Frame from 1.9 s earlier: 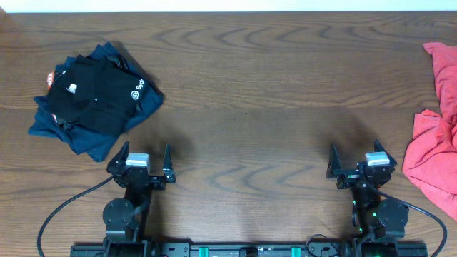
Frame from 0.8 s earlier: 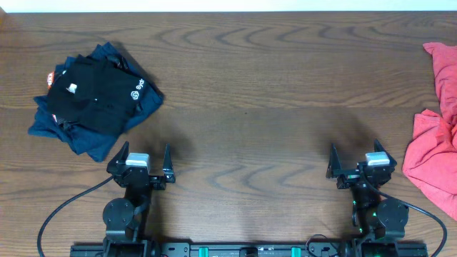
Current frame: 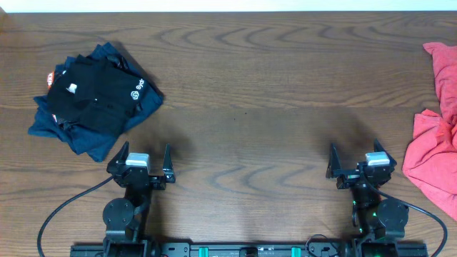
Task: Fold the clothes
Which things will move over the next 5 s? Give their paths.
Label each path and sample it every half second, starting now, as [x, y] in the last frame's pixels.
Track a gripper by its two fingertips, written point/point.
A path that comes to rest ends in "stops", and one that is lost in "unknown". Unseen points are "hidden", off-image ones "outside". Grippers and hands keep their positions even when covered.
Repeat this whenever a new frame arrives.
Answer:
red t-shirt: [440, 136] [440, 136] [440, 136] [440, 136] [440, 136] [427, 134] [387, 121] [345, 108] [343, 108] [341, 108] [337, 104]
robot's left gripper: [130, 143]/[168, 146] [132, 146]/[169, 148] [135, 141]/[171, 141] [138, 137]/[173, 136] [138, 137]/[174, 136] [138, 137]/[174, 136] [138, 127]/[173, 127] [137, 118]/[173, 118] [168, 124]/[200, 125] [236, 144]/[265, 151] [277, 157]/[298, 165]
robot's right gripper: [332, 145]/[371, 141] [332, 145]/[368, 145] [345, 130]/[383, 137] [375, 128]/[412, 140] [408, 153]/[425, 163] [399, 145]/[399, 145] [295, 98]/[295, 98] [251, 61]/[280, 56] [341, 88]/[375, 96] [376, 106]/[410, 122] [376, 106]/[410, 122]

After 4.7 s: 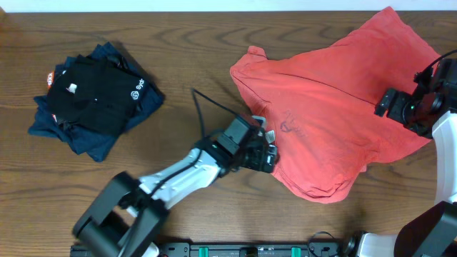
red t-shirt: [341, 108] [334, 102] [328, 95] [325, 93] [325, 93] [321, 97] [311, 106] stops
robot's left gripper: [253, 152]/[281, 160] [286, 166]/[287, 166] [203, 88]/[221, 87] [213, 143]/[241, 138] [242, 140]/[267, 136] [245, 154]/[246, 154] [190, 169]/[212, 163] [184, 171]/[210, 166] [200, 174]/[218, 167] [203, 176]/[204, 176] [193, 166]/[194, 166]
robot's right gripper: [377, 106]/[410, 122] [376, 106]/[410, 122] [376, 108]/[409, 124] [375, 109]/[409, 125] [375, 110]/[408, 126] [374, 110]/[408, 126] [370, 123]/[404, 140] [369, 145]/[401, 165] [367, 150]/[398, 171] [370, 150]/[400, 173] [391, 137]/[413, 163]

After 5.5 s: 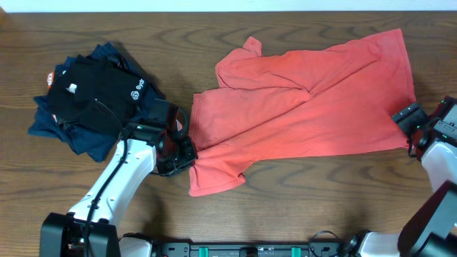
red t-shirt: [308, 108] [306, 110] [304, 112] [304, 115] [307, 119] [308, 122] [299, 117] stops
robot's right gripper: [401, 111]/[421, 135] [395, 126]/[398, 129] [409, 133]/[409, 133] [395, 144]/[410, 156] [390, 162]/[408, 176] [384, 189]/[385, 189] [403, 127]/[416, 137] [399, 134]/[413, 146] [399, 145]/[399, 145] [409, 120]/[424, 131] [396, 146]/[397, 146]

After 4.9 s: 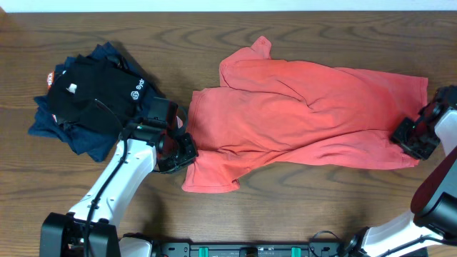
red t-shirt: [299, 117] [299, 115] [300, 112] [303, 112] [304, 111] [304, 111] [307, 109] [313, 103] [318, 99] [313, 98] [308, 98]
robot's left gripper: [194, 160]/[194, 159] [193, 157]/[194, 156] [186, 144]/[186, 144] [186, 140]/[187, 139] [186, 129]/[187, 128] [185, 129]/[186, 128] [185, 129]/[186, 128] [186, 128]/[186, 128] [180, 91]/[180, 91] [165, 76]/[166, 76] [149, 65]/[150, 65]
robot's right gripper: [393, 142]/[403, 150] [418, 121]/[418, 121] [427, 144]/[428, 145] [427, 130]/[429, 131] [406, 105]/[411, 109] [394, 121]/[402, 128] [387, 130]/[398, 138] [386, 137]/[386, 137] [449, 102]/[449, 102] outside outside

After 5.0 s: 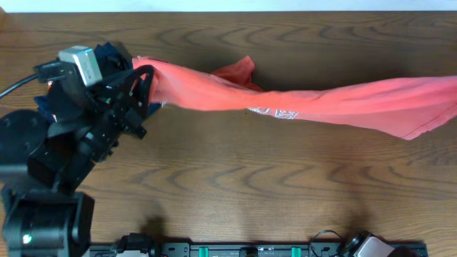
red t-shirt: [308, 98] [302, 110] [295, 83] [278, 23] [292, 60] [306, 97] [313, 109] [315, 103] [316, 98] stops
robot's left gripper: [149, 65]/[150, 65] [150, 48]/[151, 48] outside outside [177, 68]/[177, 68] [194, 174]/[195, 174] [194, 171]/[195, 171] [201, 127]/[202, 126] [202, 114]/[203, 114] [210, 109]/[211, 108] [208, 105]/[209, 105]
robot's right gripper: outside outside [455, 6]/[455, 6] outside outside [450, 169]/[450, 169] [450, 168]/[450, 168] [444, 140]/[444, 140] [440, 129]/[440, 129] [435, 129]/[435, 129] [433, 127]/[434, 128]

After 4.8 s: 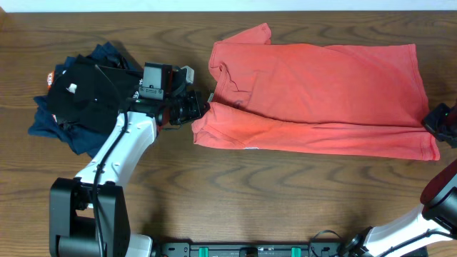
robot's left gripper: [208, 106]/[209, 106] [208, 103]/[209, 103] [204, 105]/[218, 102] [236, 125]/[253, 129] [236, 136]/[251, 142] [235, 137]/[247, 143] [242, 140]/[244, 141] [254, 123]/[255, 123] [266, 110]/[271, 111] [211, 110]/[237, 112] [190, 135]/[216, 132]
robot's right gripper: [433, 129]/[433, 130] [431, 121]/[433, 123] [424, 131]/[428, 135] [413, 145]/[418, 149] [413, 144]/[417, 149] [413, 144]/[417, 148] [413, 144]/[417, 148] [413, 144]/[417, 148] [413, 143]/[418, 148] [412, 143]/[418, 149] [426, 127]/[436, 137]

